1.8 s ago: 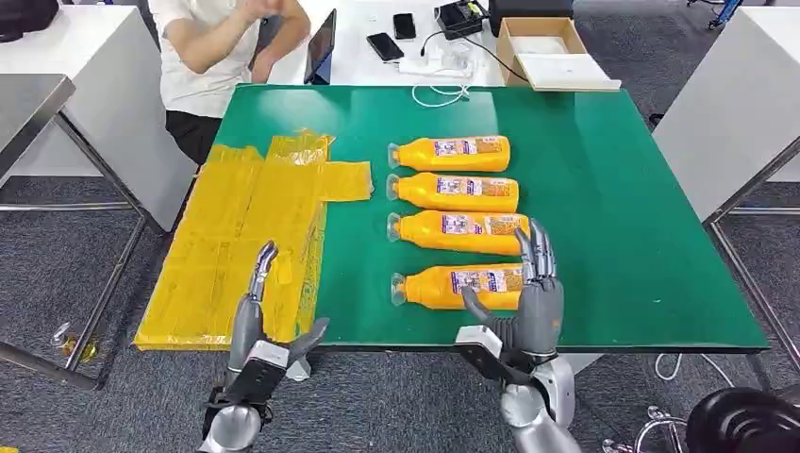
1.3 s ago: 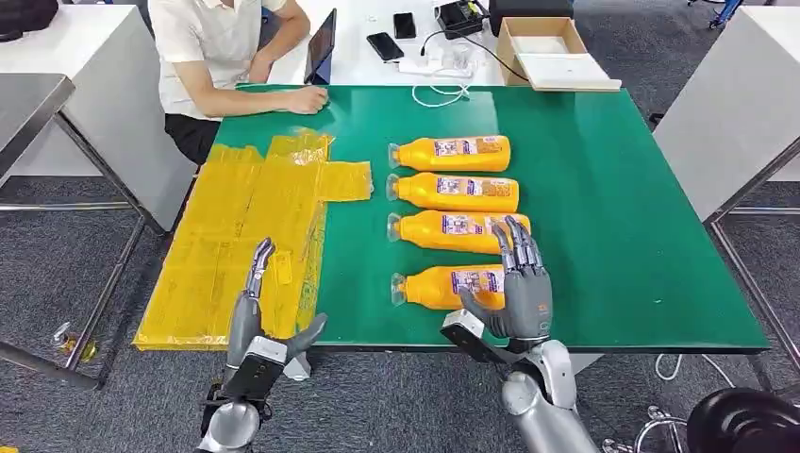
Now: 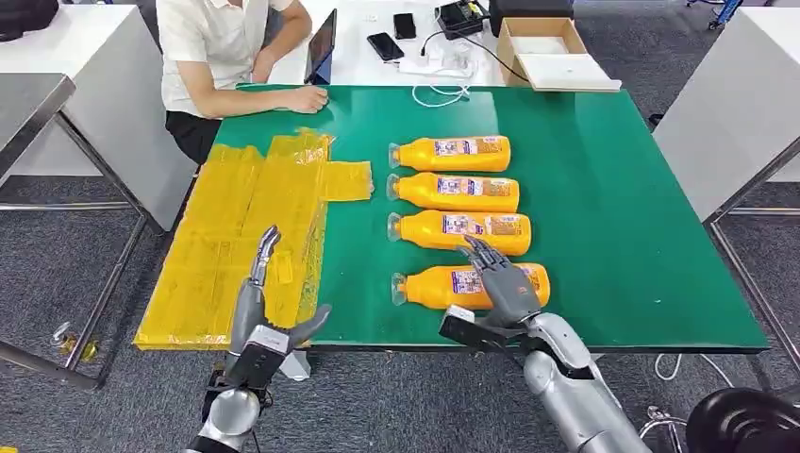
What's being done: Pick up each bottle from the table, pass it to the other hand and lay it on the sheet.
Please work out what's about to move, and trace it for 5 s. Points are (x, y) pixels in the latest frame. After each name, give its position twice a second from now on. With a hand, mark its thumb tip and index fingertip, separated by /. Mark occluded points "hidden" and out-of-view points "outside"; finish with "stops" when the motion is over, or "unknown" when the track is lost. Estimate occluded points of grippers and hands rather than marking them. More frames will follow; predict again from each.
orange detergent bottle: (471, 287) (471, 287) (471, 287) (472, 286) (476, 283) (476, 285) (452, 300) (418, 272) (363, 267) (294, 274) (278, 279)
left robot hand: (328, 307)/(275, 228) (327, 306)/(274, 227) (326, 305)/(272, 226) (324, 303)/(270, 225) (322, 300)/(269, 223) (320, 298)/(265, 224) (307, 297)/(248, 234) (328, 322)/(296, 258) (341, 329)/(306, 260) (343, 322)/(298, 260) (329, 315)/(291, 260)
right robot hand: (465, 313)/(462, 245) (473, 316)/(473, 249) (480, 319)/(483, 252) (488, 319)/(493, 255) (504, 314)/(510, 260) (508, 318)/(512, 267) (489, 336)/(490, 286) (439, 324)/(456, 260) (397, 319)/(406, 252) (349, 325)/(343, 255) (337, 336)/(321, 259)
human hand on the left: (316, 90)/(328, 99) (276, 118)/(280, 129) (236, 146)/(232, 160) (210, 168)/(203, 182) (204, 188)/(197, 202) (199, 179)/(195, 192) (192, 116)/(202, 127) (257, 121)/(267, 130) (302, 127)/(312, 135) (322, 129)/(333, 138) (324, 129)/(335, 138)
human hand on the right: (255, 66)/(259, 80) (253, 64)/(256, 78) (250, 62)/(254, 76) (251, 67)/(258, 80) (258, 73)/(265, 86) (257, 71)/(266, 85) (250, 67)/(259, 80) (198, 94)/(197, 109) (194, 143)/(189, 159) (200, 127)/(193, 145) (201, 126)/(194, 144)

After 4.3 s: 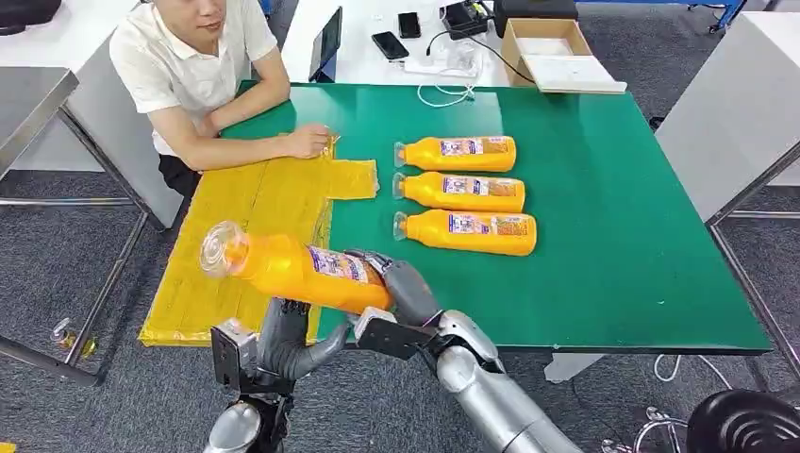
orange detergent bottle: (300, 273) (284, 277) (268, 281) (252, 285) (251, 278) (265, 262) (276, 255) (285, 260) (292, 263) stops
left robot hand: (349, 324)/(301, 260) (335, 318)/(294, 260) (320, 312)/(287, 260) (306, 305)/(280, 260) (300, 296)/(273, 252) (294, 285)/(271, 239) (289, 281)/(275, 232) (285, 288)/(286, 235) (309, 286)/(310, 223) (313, 275)/(295, 208) (253, 257)/(166, 196)
right robot hand: (354, 320)/(351, 253) (342, 332)/(330, 257) (330, 343)/(308, 262) (318, 354)/(286, 267) (310, 372)/(288, 286) (316, 410)/(283, 326) (320, 434)/(279, 351) (320, 435)/(278, 352) (322, 435)/(285, 350) (335, 433)/(300, 347) (362, 396)/(366, 294)
human hand on the left: (321, 129)/(332, 138) (323, 129)/(334, 138) (325, 130)/(336, 138) (326, 130)/(338, 138) (326, 130)/(338, 138) (327, 130)/(338, 138) (328, 131)/(339, 138) (328, 131)/(340, 139) (328, 130)/(339, 139) (331, 130)/(340, 141) (403, 200)/(406, 216)

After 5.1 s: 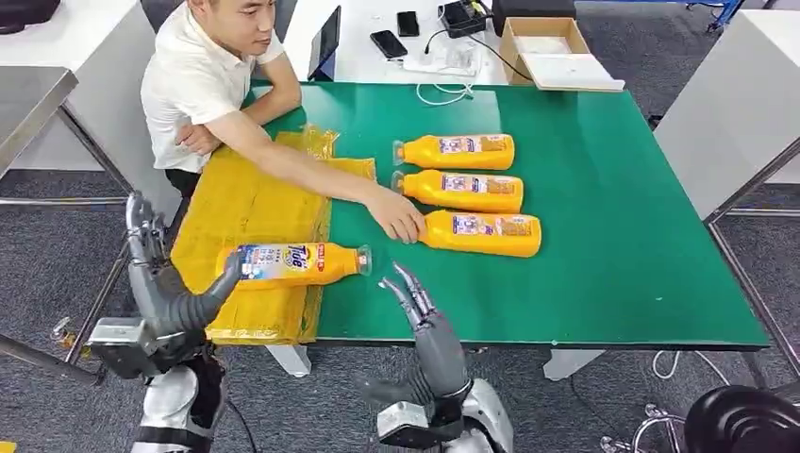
orange detergent bottle: (294, 264) (294, 264) (282, 249) (281, 212) (287, 162) (290, 131) stops
orange detergent bottle: (472, 233) (476, 274) (477, 271) (478, 271) (478, 272) (478, 273) (483, 271) (476, 268) (440, 247) (362, 258) (303, 280)
left robot hand: (239, 253)/(135, 194) (175, 269)/(40, 233) (200, 263)/(79, 220) (215, 260)/(103, 214) (223, 258)/(118, 211) (231, 262)/(134, 210) (237, 269)/(148, 216) (243, 269)/(160, 221) (294, 296)/(241, 241) (320, 309)/(267, 255) (325, 312)/(269, 257)
right robot hand: (368, 387)/(381, 280) (474, 280)/(472, 215) (473, 298)/(468, 238) (474, 305)/(470, 246) (476, 304)/(477, 242) (482, 303)/(488, 239) (496, 299)/(507, 245) (502, 299)/(507, 252) (457, 293)/(473, 239) (391, 310)/(402, 246) (350, 329)/(347, 261)
human hand on the left: (421, 218)/(422, 235) (425, 260)/(426, 282) (342, 238)/(344, 261) (315, 210)/(319, 230) (324, 178)/(331, 191) (330, 159)/(339, 168) stops
human hand on the right: (184, 130)/(181, 146) (189, 130)/(185, 149) (185, 134)/(185, 152) (189, 135)/(189, 153) (197, 135)/(196, 153) stops

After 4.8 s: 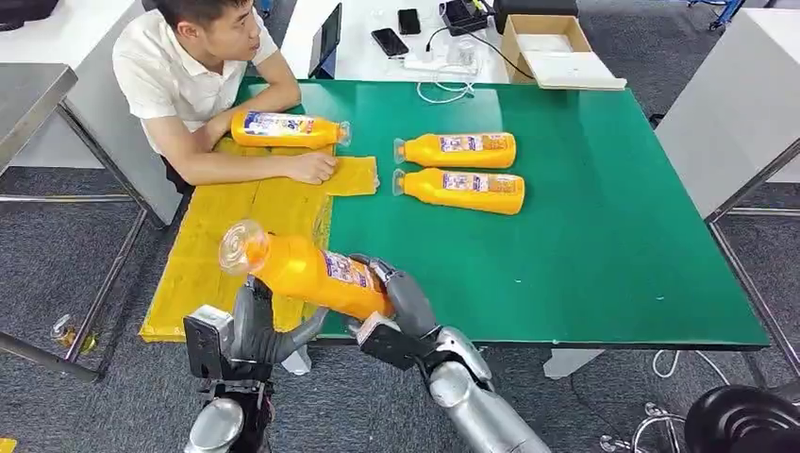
orange detergent bottle: (310, 274) (292, 289) (279, 298) (271, 283) (227, 252) (220, 246) (245, 259) (253, 260) stops
orange detergent bottle: (460, 191) (460, 191) (460, 191) (460, 191) (460, 191) (460, 191) (460, 191) (460, 191) (460, 191) (470, 236) (472, 261)
left robot hand: (325, 309)/(260, 260) (325, 317)/(283, 251) (327, 321)/(307, 249) (319, 301)/(296, 253) (256, 269)/(232, 226) (236, 264)/(219, 219) (257, 276)/(247, 226) (263, 266)/(237, 207) (268, 256)/(227, 188) (238, 283)/(168, 215) (249, 295)/(162, 226)
right robot hand: (352, 325)/(354, 257) (346, 335)/(336, 267) (340, 343)/(322, 275) (318, 356)/(317, 273) (300, 389)/(298, 284) (302, 404)/(286, 292) (311, 402)/(287, 290) (325, 396)/(317, 283) (339, 391)/(347, 276) (392, 351)/(433, 261) (476, 285)/(497, 217)
human hand on the left: (329, 155)/(338, 164) (329, 155)/(338, 164) (329, 155)/(338, 164) (328, 155)/(337, 164) (328, 155)/(336, 164) (328, 155)/(336, 164) (330, 155)/(338, 164) (340, 153)/(348, 163) (351, 150)/(357, 163) (417, 219)/(415, 240) (409, 228)/(410, 250)
human hand on the right: (200, 133)/(198, 150) (200, 133)/(198, 150) (200, 133)/(198, 150) (200, 133)/(198, 150) (201, 133)/(198, 150) (201, 133)/(198, 150) (201, 133)/(197, 151) (199, 137)/(192, 157) (196, 140)/(188, 162) (188, 143)/(188, 162) (186, 142)/(186, 161)

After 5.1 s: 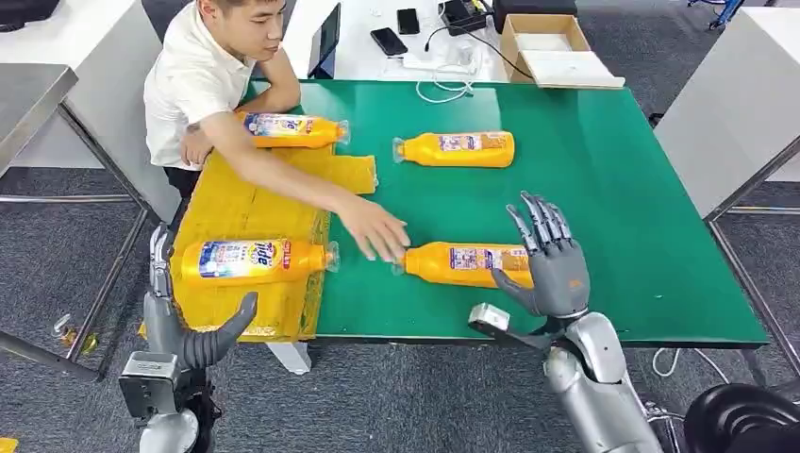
orange detergent bottle: (259, 262) (256, 200) (267, 174) (276, 153) stops
orange detergent bottle: (471, 264) (471, 264) (471, 264) (471, 264) (472, 263) (473, 260) (454, 258) (421, 255) (360, 252) (319, 276) (299, 287)
left robot hand: (252, 295)/(161, 226) (285, 290)/(209, 218) (293, 295)/(223, 220) (301, 298)/(236, 221) (306, 295)/(245, 220) (310, 294)/(253, 220) (303, 290)/(245, 227) (302, 294)/(250, 244) (349, 329)/(308, 259) (346, 326)/(312, 244) (337, 317)/(308, 242)
right robot hand: (494, 272)/(509, 206) (490, 298)/(488, 234) (486, 296)/(487, 231) (481, 293)/(486, 229) (482, 290)/(492, 232) (489, 285)/(503, 233) (472, 293)/(485, 245) (438, 304)/(455, 253) (383, 301)/(397, 246) (345, 317)/(346, 265) (330, 327)/(325, 274)
human hand on the left: (406, 225)/(408, 248) (308, 200)/(309, 215) (304, 193)/(309, 204) (301, 188)/(309, 196) stops

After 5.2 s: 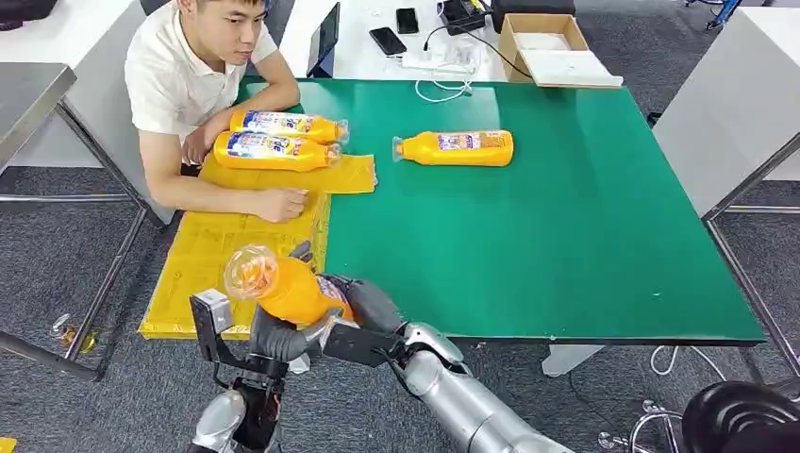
orange detergent bottle: (294, 289) (274, 284) (247, 276) (262, 271) (276, 265) (278, 265) (276, 265) (274, 263) (269, 240) (266, 187) (266, 184)
orange detergent bottle: (455, 149) (455, 149) (455, 149) (455, 149) (455, 149) (453, 193) (451, 246) (452, 258) stops
left robot hand: (335, 314)/(308, 243) (317, 299)/(285, 254) (286, 283)/(255, 247) (291, 285)/(278, 239) (296, 287)/(300, 230) (257, 265)/(226, 204) (209, 243)/(126, 180) (198, 267)/(90, 209) (193, 269)/(79, 213) (202, 269)/(93, 212) (213, 268)/(111, 208)
right robot hand: (326, 329)/(320, 275) (318, 356)/(306, 271) (315, 382)/(296, 284) (306, 391)/(286, 292) (297, 401)/(275, 300) (305, 403)/(294, 297) (335, 387)/(338, 283) (433, 303)/(440, 238) (462, 298)/(459, 233) (470, 301)/(476, 233) (469, 299)/(473, 236)
human hand on the left: (299, 190)/(308, 196) (292, 181)/(300, 187) (292, 158)/(301, 164) (327, 147)/(337, 148) (362, 136)/(374, 132) (384, 179)/(386, 187) (400, 235)/(390, 258) (370, 241)/(369, 266) (305, 238)/(309, 262) (286, 212)/(292, 233) (265, 232)/(274, 242)

